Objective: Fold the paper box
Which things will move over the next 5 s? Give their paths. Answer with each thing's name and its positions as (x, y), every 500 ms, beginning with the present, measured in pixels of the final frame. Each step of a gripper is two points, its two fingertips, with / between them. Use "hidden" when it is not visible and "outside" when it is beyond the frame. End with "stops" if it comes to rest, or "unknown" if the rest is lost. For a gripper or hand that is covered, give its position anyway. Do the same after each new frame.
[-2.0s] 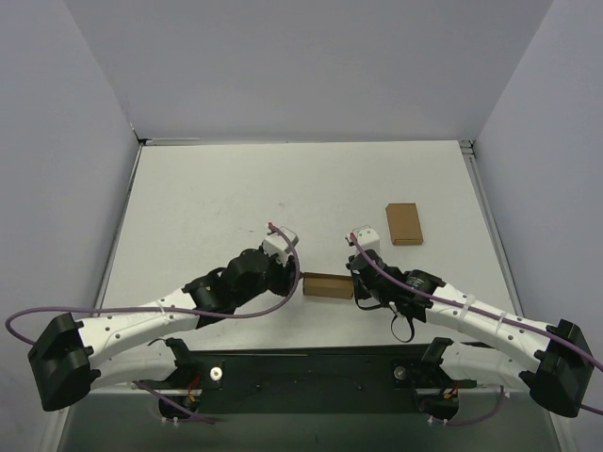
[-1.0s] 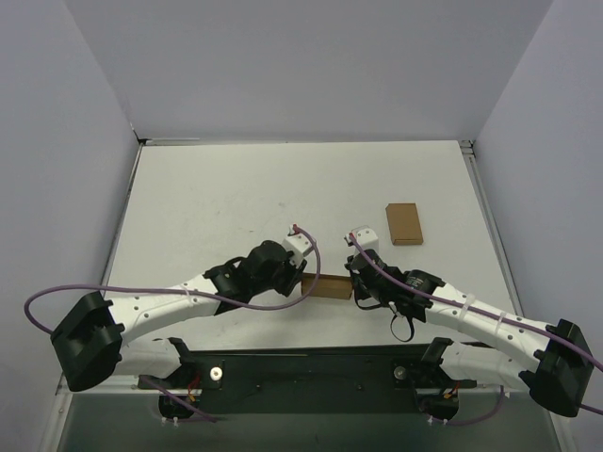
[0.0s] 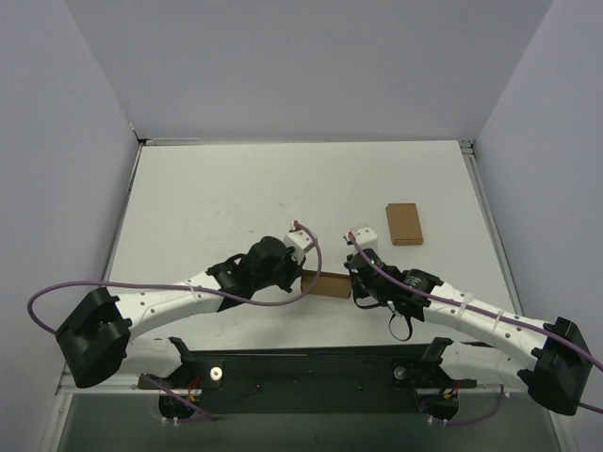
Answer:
robot's left gripper: (302, 271)/(302, 271) (306, 270)/(306, 270) (308, 270)/(308, 270) (308, 272)/(308, 272) (308, 273)/(308, 273) (308, 274)/(308, 274) (310, 276)/(310, 276) (312, 276)/(312, 276) (313, 276)/(313, 276) stops

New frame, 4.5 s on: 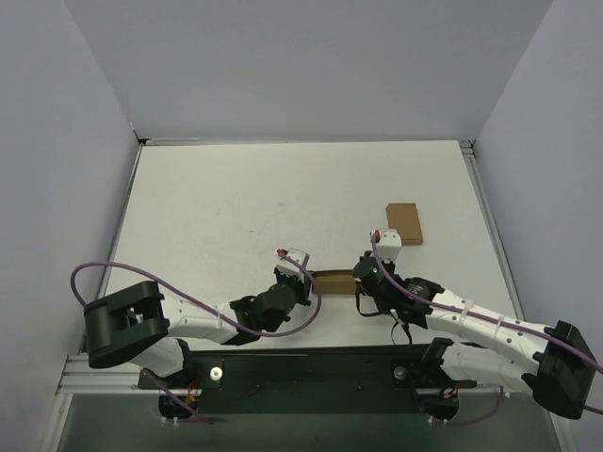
brown paper box: (335, 282) (335, 281) (336, 280) (336, 280) (336, 281) (336, 281) (338, 282) (344, 285) stops
robot's right gripper: (361, 275)/(365, 275) (363, 275)/(367, 275) (363, 274)/(367, 275) (363, 274)/(367, 274) (364, 275)/(367, 275) (364, 276)/(367, 276) (364, 277)/(368, 277) (358, 287)/(374, 287) (366, 279)/(384, 286) stops

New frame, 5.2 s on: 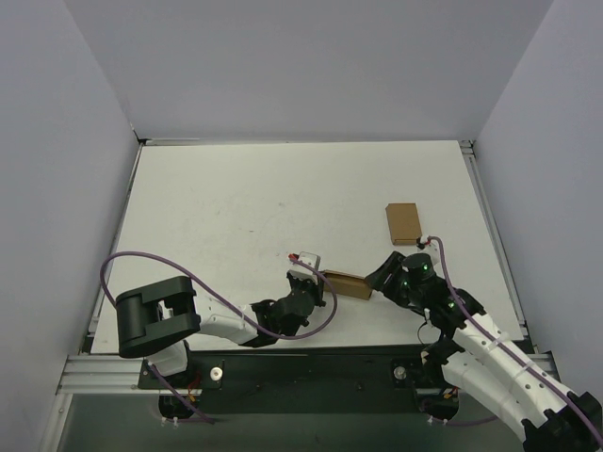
brown paper box: (348, 285) (348, 283) (348, 282) (348, 282) (349, 282) (349, 282) (349, 280) (349, 279) (347, 277) (342, 273) (341, 272)
robot's left gripper: (323, 277)/(323, 277) (322, 277)/(322, 277) (322, 278)/(322, 278) (322, 278)/(322, 278) (322, 278)/(322, 278) (322, 278)/(322, 278) (322, 278)/(322, 278) (322, 278)/(322, 278) (323, 278)/(323, 278) (314, 281)/(327, 287) (286, 294)/(307, 310)
robot's right gripper: (367, 279)/(380, 287) (367, 278)/(376, 284) (368, 275)/(376, 280) (367, 275)/(383, 287) (375, 270)/(389, 284) (375, 275)/(384, 285) (373, 272)/(380, 279) (373, 272)/(378, 277) (373, 272)/(377, 277) (375, 274)/(379, 279) (379, 282)/(387, 290)

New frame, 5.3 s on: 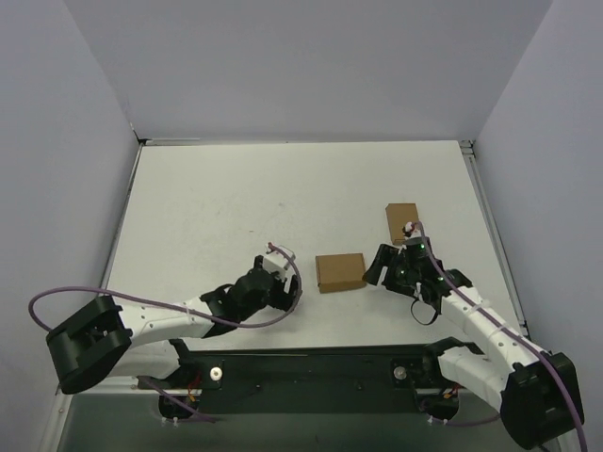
robot's left gripper: (280, 278)/(301, 291) (294, 244)/(312, 252) (320, 243)/(333, 247) (320, 253)/(331, 256) (317, 258)/(326, 260) (318, 262)/(327, 264) (310, 266)/(319, 267) (315, 257)/(327, 262) (317, 262)/(328, 267) (317, 259)/(325, 263) (321, 248)/(330, 252)
robot's right gripper: (364, 277)/(386, 284) (337, 294)/(356, 290) (329, 295)/(339, 294) (328, 290)/(334, 290) (328, 289)/(334, 289) (328, 290)/(334, 290) (331, 290)/(341, 290) (360, 276)/(371, 280) (355, 277)/(359, 278) (355, 270)/(358, 271) (360, 267)/(363, 268)

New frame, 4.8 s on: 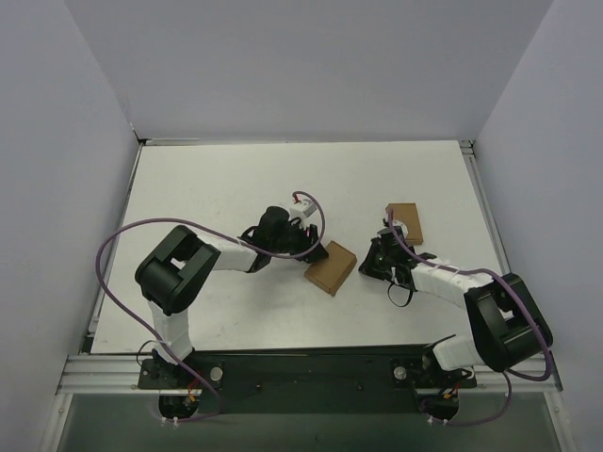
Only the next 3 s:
robot's left gripper: (319, 250)/(328, 254) (323, 249)/(330, 253) (323, 246)/(328, 249) (325, 245)/(330, 248) (322, 247)/(336, 254) (276, 211)/(298, 216) (217, 210)/(248, 209)
robot's right gripper: (361, 268)/(364, 269) (356, 261)/(359, 262) (352, 256)/(355, 256) (352, 254)/(355, 254) (355, 256)/(364, 257) (364, 242)/(390, 247) (388, 229)/(419, 233)

